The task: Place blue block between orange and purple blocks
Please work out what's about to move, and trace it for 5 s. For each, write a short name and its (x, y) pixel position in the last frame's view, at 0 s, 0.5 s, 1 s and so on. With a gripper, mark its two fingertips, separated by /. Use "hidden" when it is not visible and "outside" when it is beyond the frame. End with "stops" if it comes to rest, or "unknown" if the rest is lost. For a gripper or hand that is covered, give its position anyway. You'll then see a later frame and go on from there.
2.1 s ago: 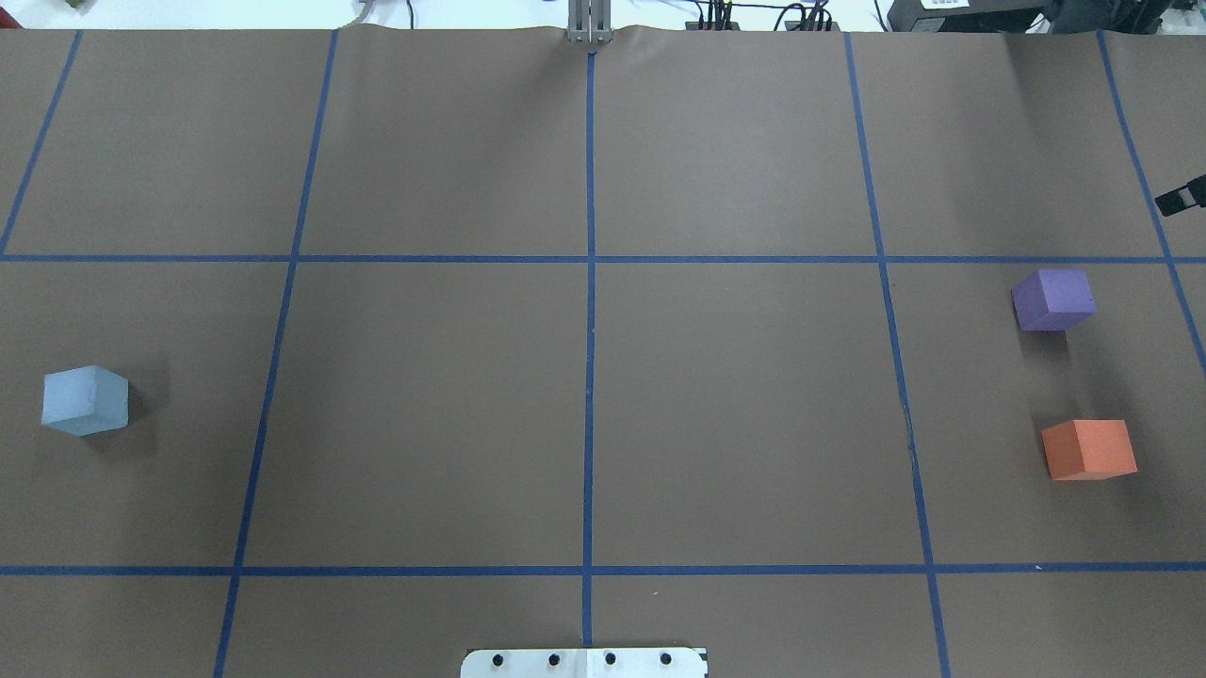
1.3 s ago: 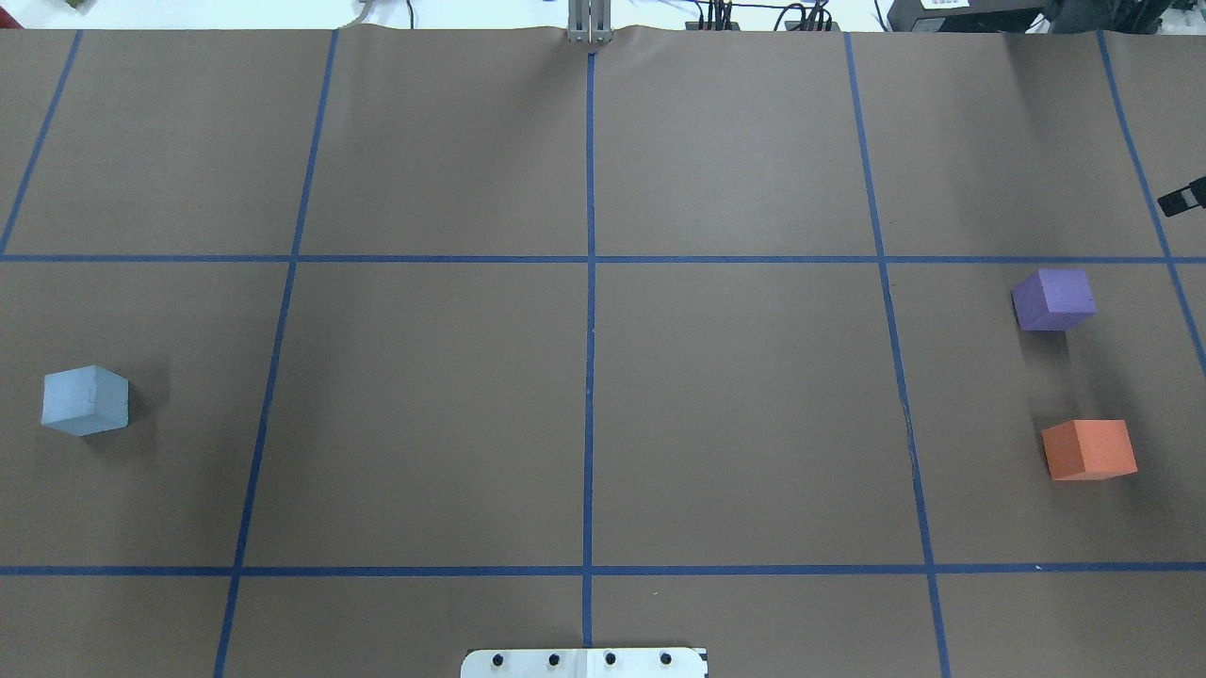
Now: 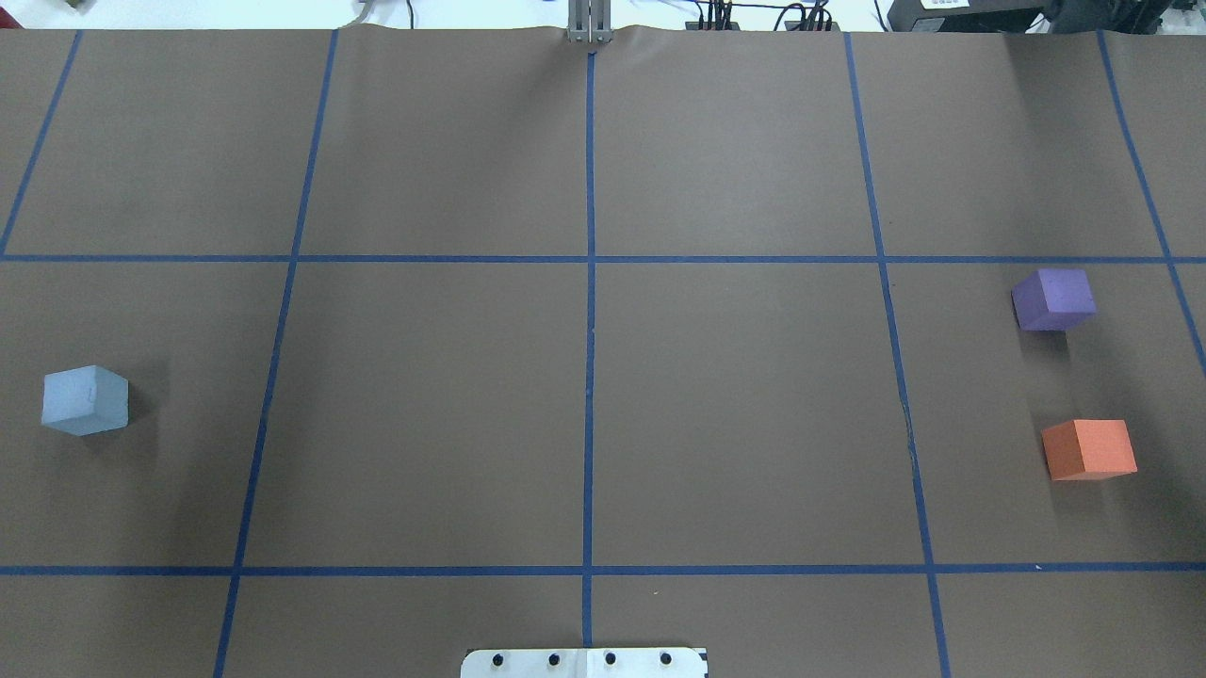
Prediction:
light blue block: (85, 399) (85, 399) (85, 399) (85, 399) (85, 399) (85, 399) (85, 399) (85, 399) (113, 382) (151, 359) (303, 351)
robot's left gripper: outside outside outside/(43, 301) (30, 329)/(104, 326) (30, 350)/(104, 348) (36, 391)/(112, 386) (47, 414)/(123, 407) (58, 420)/(134, 414) (60, 422)/(132, 416) (124, 380)/(169, 376) (270, 331)/(311, 332)

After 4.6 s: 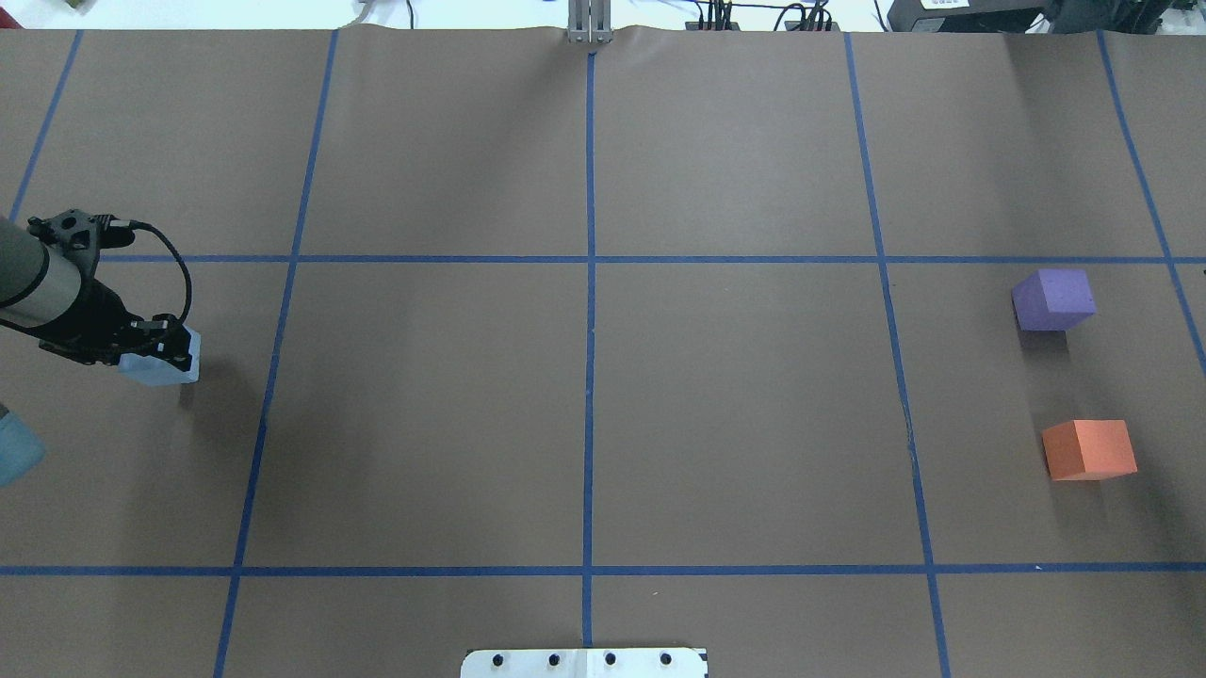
light blue block: (160, 354) (345, 350) (518, 351) (663, 364) (695, 381) stops
robot's left gripper: (149, 365)/(192, 362) (314, 329)/(356, 331) (509, 358)/(552, 364) (644, 370)/(686, 376) (676, 388)/(718, 393) (663, 382)/(735, 390) (601, 359)/(681, 366) (408, 333)/(488, 344) (316, 300)/(396, 309) (303, 298)/(384, 306) (304, 300)/(384, 307)
robot's right gripper: outside outside outside (1195, 281)/outside (1182, 285)/outside (1166, 287)/outside (1074, 276)/(1141, 270) (844, 308)/(913, 310) (698, 356)/(768, 354) (662, 352)/(730, 349) (659, 366)/(725, 362)

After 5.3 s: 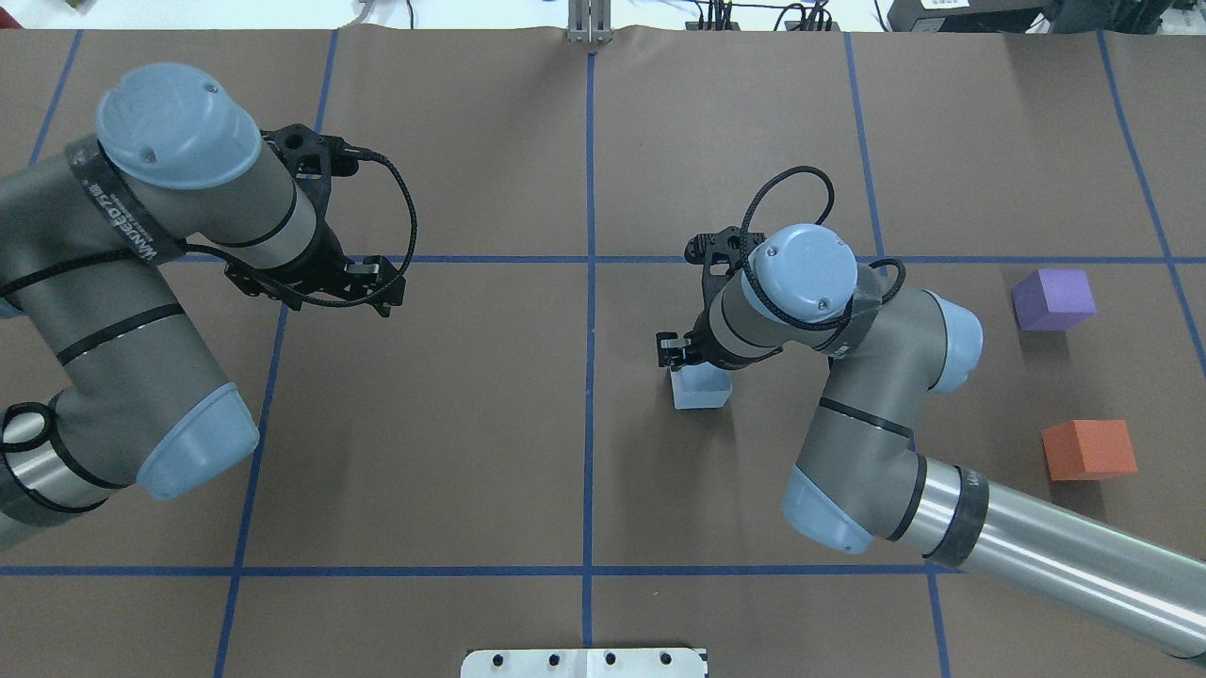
light blue block: (701, 379) (822, 350) (940, 346) (1056, 357) (1078, 366) (1082, 371) (1080, 366) (1076, 362) (1069, 357) stops
robot's right gripper: (678, 362)/(724, 359) (794, 327)/(836, 327) (942, 318)/(986, 318) (1032, 336)/(1077, 336) (1051, 349)/(1096, 349) (1056, 353)/(1101, 354) (1055, 349)/(1100, 349) (1051, 346)/(1094, 346) (1044, 340)/(1087, 340) (1042, 339)/(1085, 339) (1034, 336)/(1099, 336)

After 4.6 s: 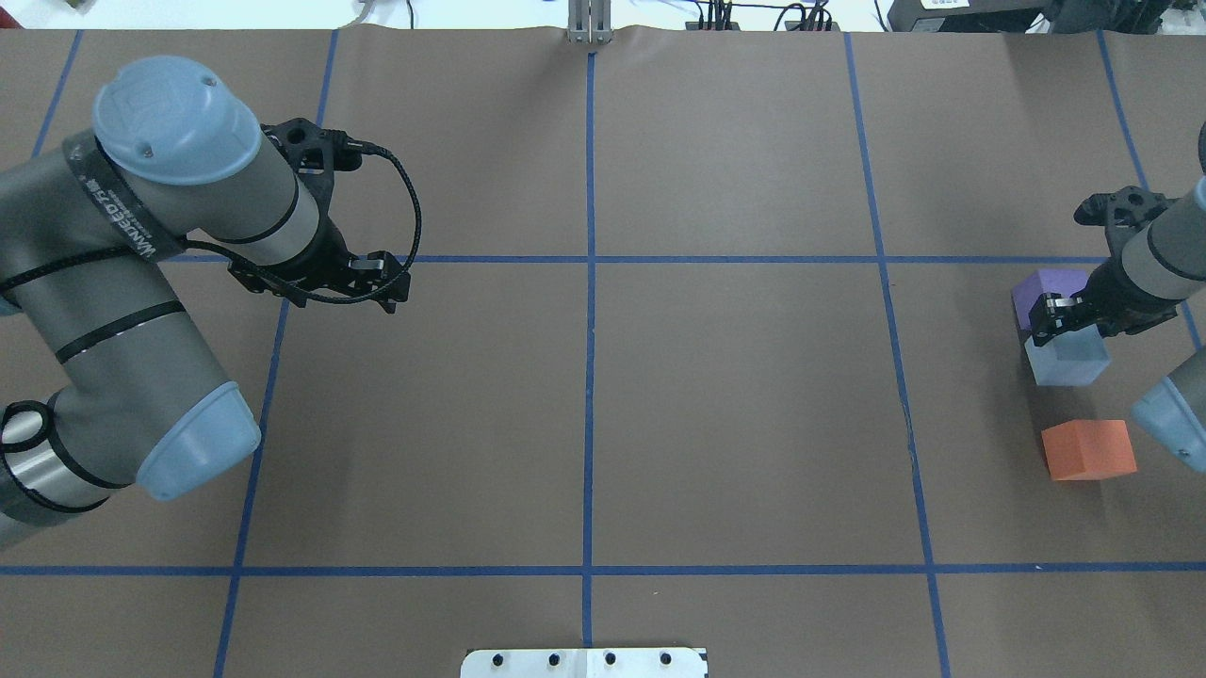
robot's left gripper: (309, 298)/(390, 305) (311, 301)/(392, 305) (306, 295)/(388, 300) (223, 263)/(307, 273) (3, 200)/(86, 225) outside outside outside outside outside outside
robot's right gripper: (1042, 339)/(1085, 339) (1032, 335)/(1104, 335) (1039, 325)/(1113, 325) (1122, 269)/(1201, 272) outside outside outside outside outside outside outside

